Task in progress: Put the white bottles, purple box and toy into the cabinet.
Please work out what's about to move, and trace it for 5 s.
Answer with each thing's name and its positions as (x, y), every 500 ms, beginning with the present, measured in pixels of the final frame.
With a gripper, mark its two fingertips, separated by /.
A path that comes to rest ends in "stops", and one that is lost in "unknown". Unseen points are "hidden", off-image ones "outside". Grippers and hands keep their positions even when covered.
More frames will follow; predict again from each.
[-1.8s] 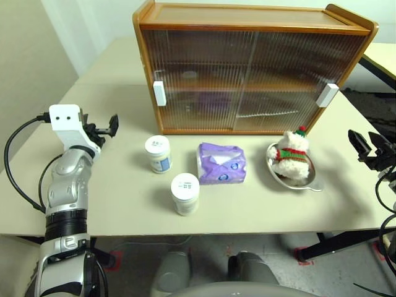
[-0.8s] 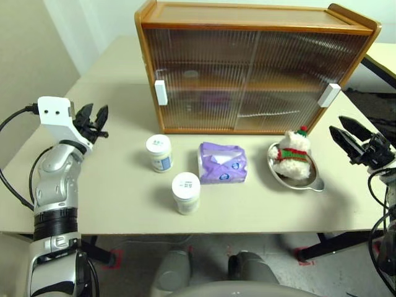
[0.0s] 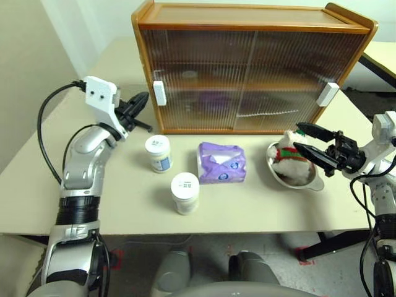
ribbed glass sliding door: (199, 80) (207, 80) (220, 80) (237, 80) (261, 80) (263, 79) (267, 80) (272, 81) (276, 81) stops
white bottle with blue label: (159, 154) (159, 154) (159, 154) (156, 155) (149, 159) (145, 161) (147, 159) (149, 158) stops
white bottle with blue label: (185, 194) (185, 194) (185, 194) (183, 195) (177, 197) (174, 199) (176, 197) (177, 198) stops
purple tissue pack: (222, 163) (222, 163) (222, 163) (219, 164) (212, 164) (208, 165) (210, 165) (213, 165) stops
white plush toy: (291, 156) (291, 156) (291, 156) (287, 155) (279, 151) (275, 149) (278, 150) (282, 153) (284, 155) stops
metal bowl: (291, 166) (291, 166) (291, 166) (288, 165) (280, 161) (276, 159) (278, 161) (283, 163) (286, 165) stops
left gripper: (146, 92)/(148, 93) (159, 91)/(161, 93) (173, 86)/(174, 89) (189, 84)/(191, 87) (212, 85)/(214, 87) (210, 73)/(212, 75) (133, 100)/(151, 113) (121, 134)/(141, 150) (133, 159)/(151, 177) (143, 160)/(158, 178) (150, 156)/(166, 172)
right gripper: (294, 144)/(296, 124) (286, 145)/(289, 125) (281, 143)/(285, 123) (279, 141)/(285, 121) (276, 138)/(284, 118) (275, 134)/(284, 114) (275, 130)/(282, 110) stops

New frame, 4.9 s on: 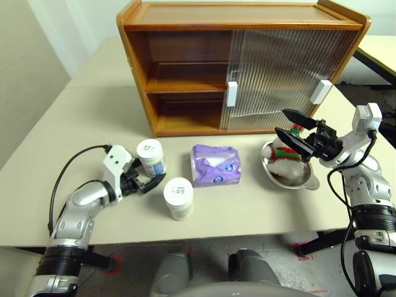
white bottle with blue label: (152, 158) (151, 152) (150, 145) (169, 121) (180, 114) (183, 111) (185, 109) (187, 109) stops
left gripper: (150, 157)/(166, 174) (150, 149)/(168, 164) (150, 141)/(170, 154) (167, 122)/(187, 131) (173, 117)/(192, 122) (175, 114)/(194, 119) (176, 112)/(196, 117) (174, 110)/(200, 115) (171, 108)/(204, 113) (171, 109)/(203, 114) (168, 114)/(200, 119)
right gripper: (275, 128)/(283, 110) (275, 128)/(282, 110) (275, 129)/(282, 110) (273, 129)/(281, 110) (272, 128)/(280, 110) (268, 134)/(275, 115) (262, 142)/(269, 121) (262, 142)/(269, 121) (262, 142)/(268, 121) (259, 141)/(265, 120) (258, 138)/(264, 118)

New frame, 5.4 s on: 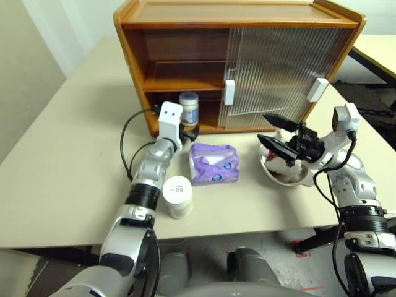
white bottle with blue label: (189, 109) (190, 109) (191, 109) (191, 109) (191, 109) (194, 109) (199, 108) (205, 107) (208, 107) (209, 107) (206, 108)
left gripper: (167, 120)/(199, 125) (170, 119)/(188, 122) (172, 115)/(177, 116) (170, 112)/(175, 114) (175, 110)/(179, 111) (180, 109)/(183, 110) (185, 108)/(188, 109) (189, 109)/(193, 110) (192, 109)/(196, 110) (174, 113)/(179, 114) (153, 121)/(170, 135)

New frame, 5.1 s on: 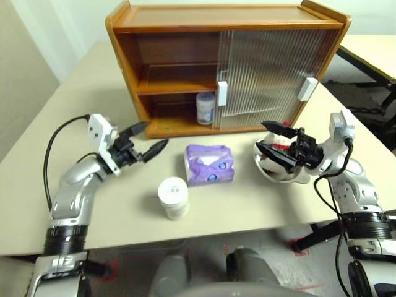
ribbed glass sliding door: (265, 80) (267, 79) (268, 78) (271, 78) (272, 78) (271, 77) (272, 77) (275, 77) (274, 77) (275, 77) (277, 77)
white bottle with blue label: (174, 198) (174, 198) (174, 199) (174, 199) (175, 200) (176, 196) (168, 181) (150, 155) (168, 135) (174, 119) (178, 110)
white plush toy: (277, 150) (278, 149) (279, 150) (281, 151) (281, 151) (280, 151) (282, 151) (284, 152) stops
metal bowl: (278, 161) (279, 161) (280, 161) (282, 163) (282, 163) (282, 163) (283, 163) (285, 164) stops
left gripper: (149, 123)/(168, 139) (134, 153)/(149, 177) (132, 175)/(143, 204) (143, 191)/(150, 224) (167, 186)/(174, 220) (176, 184)/(185, 214) (170, 176)/(181, 197) (149, 153)/(165, 166) (162, 134)/(183, 142) (166, 121)/(186, 125) (169, 113)/(188, 116)

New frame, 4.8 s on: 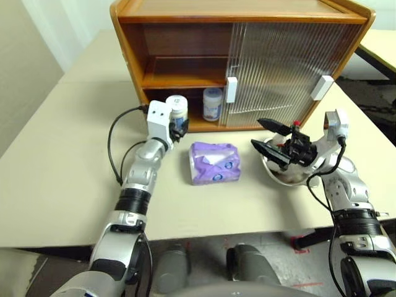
ribbed glass sliding door: (277, 77) (277, 77) (275, 76) (270, 75) (265, 75) (264, 76) (264, 77) (261, 77) (262, 79) (263, 79) (272, 80)
white bottle with blue label: (212, 105) (212, 105) (211, 104) (206, 104) (203, 104) (202, 105) (204, 106) (202, 106) (203, 108) (203, 108) (210, 108)
white bottle with blue label: (177, 113) (179, 106) (182, 105) (179, 105) (178, 106) (179, 106) (180, 108) (178, 108) (180, 110) (180, 110) (187, 108)
purple tissue pack: (215, 163) (215, 163) (213, 163) (210, 163) (208, 163) (207, 163) (209, 163) (207, 164) (207, 167) (196, 157) (176, 93)
white plush toy: (286, 151) (286, 151) (285, 150) (280, 148) (276, 145) (275, 145) (275, 146) (272, 145) (274, 147) (274, 147) (280, 149)
metal bowl: (287, 163) (287, 163) (286, 161) (281, 159) (277, 157) (276, 157) (276, 158) (273, 157) (275, 158) (275, 158) (282, 161)
left gripper: (168, 116)/(188, 119) (170, 109)/(189, 112) (173, 108)/(191, 111) (166, 108)/(191, 111) (162, 110)/(192, 113) (163, 119)/(191, 123) (160, 139)/(180, 145) (189, 152)/(199, 150) (186, 163)/(189, 164) (174, 152)/(176, 152) (151, 96)/(153, 94)
right gripper: (251, 140)/(257, 119) (250, 142)/(256, 120) (247, 142)/(254, 120) (249, 146)/(257, 124) (250, 148)/(257, 126) (247, 149)/(254, 127) (247, 147)/(253, 124) (247, 152)/(254, 130) (248, 150)/(255, 129) (248, 147)/(254, 126) (247, 150)/(252, 129)

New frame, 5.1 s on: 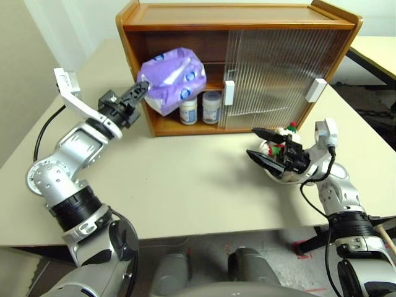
ribbed glass sliding door: (273, 80) (275, 80) (275, 80) (275, 80) (276, 79) (273, 79) (271, 78) (271, 78) (269, 77) (263, 76) (244, 77)
white bottle with blue label: (212, 108) (212, 108) (212, 108) (212, 107) (212, 107) (210, 107) (208, 106) (208, 106) hidden (202, 107) hidden
white bottle with blue label: (189, 108) (189, 108) (189, 108) (189, 108) (189, 107) (186, 108) (185, 108) (184, 108) (183, 108) (180, 108) (177, 109)
purple tissue pack: (172, 80) (185, 68) (192, 65) (197, 69) (194, 65) (186, 61) (184, 60) (183, 60) (182, 61) (177, 61) (174, 61)
white plush toy: (282, 150) (283, 151) (283, 151) (284, 151) (284, 151) (280, 151) (278, 151) (278, 151) (277, 150) (274, 148) (272, 147)
metal bowl: (283, 162) (285, 163) (285, 163) (285, 163) (285, 162) (283, 161) (282, 160) (282, 160) (280, 159) (276, 157) (274, 157)
left gripper: (147, 85)/(148, 82) (164, 73)/(166, 72) (173, 69)/(177, 70) (182, 79)/(186, 77) (186, 82)/(190, 84) (185, 80)/(188, 82) (205, 90)/(208, 92) (236, 95)/(239, 97) (238, 87)/(240, 90) (227, 87)/(230, 89) (209, 88)/(211, 90)
right gripper: (246, 150)/(252, 129) (239, 136)/(247, 115) (237, 135)/(246, 111) (234, 141)/(241, 118) (232, 144)/(238, 122) (233, 146)/(239, 124) (238, 151)/(245, 128) (251, 158)/(259, 132) (249, 157)/(257, 132) (244, 154)/(253, 128) (241, 150)/(250, 125)

